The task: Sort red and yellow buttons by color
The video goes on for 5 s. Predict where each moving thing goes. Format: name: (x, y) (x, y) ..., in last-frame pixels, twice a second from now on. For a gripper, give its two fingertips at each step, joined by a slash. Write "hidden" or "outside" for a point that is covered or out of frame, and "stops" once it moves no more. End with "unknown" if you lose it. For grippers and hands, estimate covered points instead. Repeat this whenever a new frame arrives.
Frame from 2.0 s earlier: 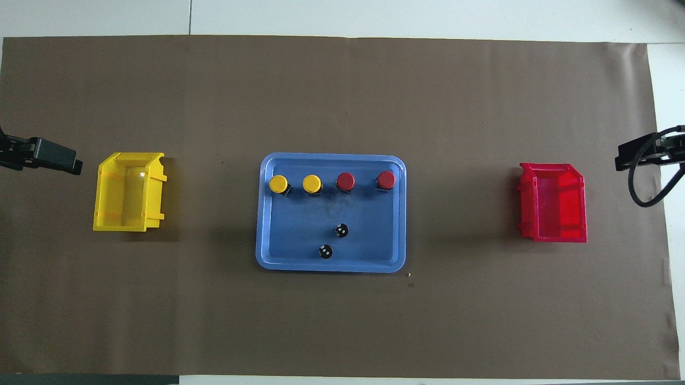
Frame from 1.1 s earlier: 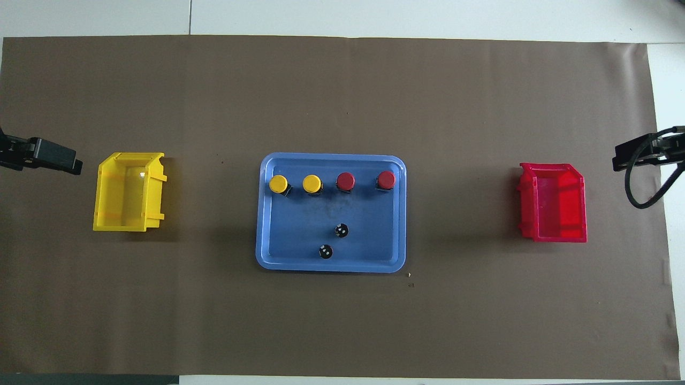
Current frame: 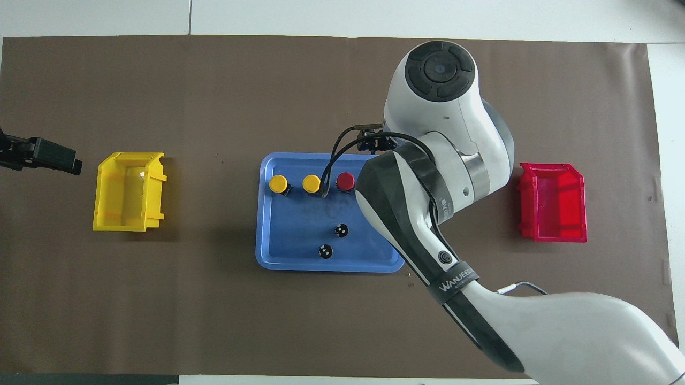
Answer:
red push button: hidden hidden hidden hidden hidden (583, 197) (561, 213) (555, 219) (555, 219) hidden (555, 219)
yellow push button: (279, 185) (279, 185) (279, 185) (279, 185) (279, 185) (279, 185) (279, 185) (279, 185) (272, 184) (245, 181) (129, 181)
robot's left gripper: (74, 166)/(20, 163) (74, 166)/(20, 163) (74, 166)/(20, 163) (76, 164)/(21, 160) (204, 159)/(156, 160) (268, 167)/(231, 171) (287, 174)/(252, 178) (291, 177)/(258, 181) (284, 180)/(266, 183) (261, 175)/(242, 177) (124, 172)/(104, 172)
robot's right gripper: (420, 147)/(375, 148) (404, 176)/(367, 176) (401, 179)/(371, 179) (399, 178)/(381, 177) (535, 162)/(514, 165) (599, 195)/(581, 199) (575, 212)/(558, 216) (567, 217)/(550, 221) (582, 210)/(552, 218) (532, 155)/(495, 160) (376, 174)/(343, 174)

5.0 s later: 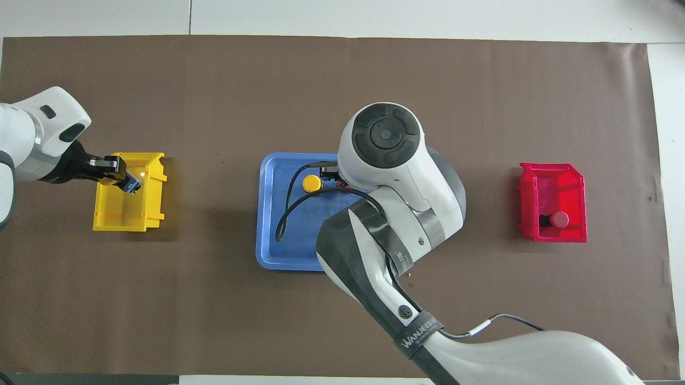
yellow push button: (121, 181) (115, 197) (123, 210) (125, 212) (125, 210) (125, 210) hidden (125, 210) stops
yellow push button: (312, 185) (312, 185) (312, 185) (312, 185) (312, 185) (312, 185) (312, 185) (312, 185) hidden hidden (254, 165)
robot's left gripper: (120, 174)/(99, 174) (112, 191)/(94, 190) (121, 204)/(103, 203) (128, 209)/(111, 208) (123, 190)/(84, 187) (203, 163)/(155, 165) (309, 172)/(268, 175) (325, 179)/(286, 182) (326, 180)/(287, 183) (318, 181)/(298, 183) (262, 156)/(244, 159)
robot's right gripper: (372, 176)/(340, 175) (364, 173)/(334, 172) (359, 176)/(331, 176) (378, 167)/(360, 167) (574, 159)/(555, 164) (573, 173)/(556, 179) (565, 178)/(548, 183) (581, 172)/(549, 182) (664, 155)/(613, 167) outside/(635, 180) outside/(635, 178)

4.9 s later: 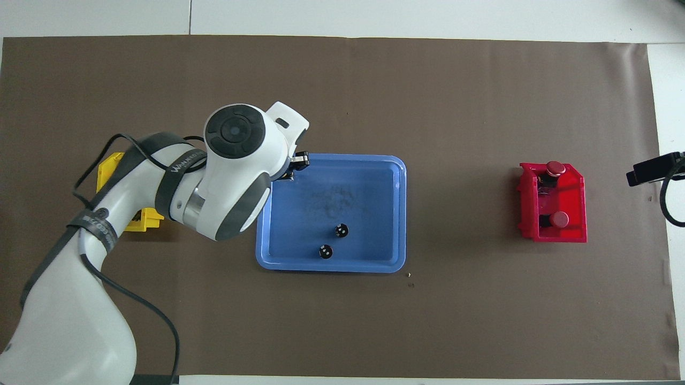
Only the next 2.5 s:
yellow push button: (284, 171) (145, 143) (114, 155) (124, 173) (131, 175) (131, 174)
robot's left gripper: (287, 166)/(270, 169) (144, 137)/(123, 138) (111, 150)/(91, 149) (120, 168)/(101, 167) (128, 171)/(110, 170) (135, 169)/(112, 167)
robot's right gripper: outside/(634, 178) outside/(637, 177) outside/(635, 177) (673, 168)/(617, 177) stops

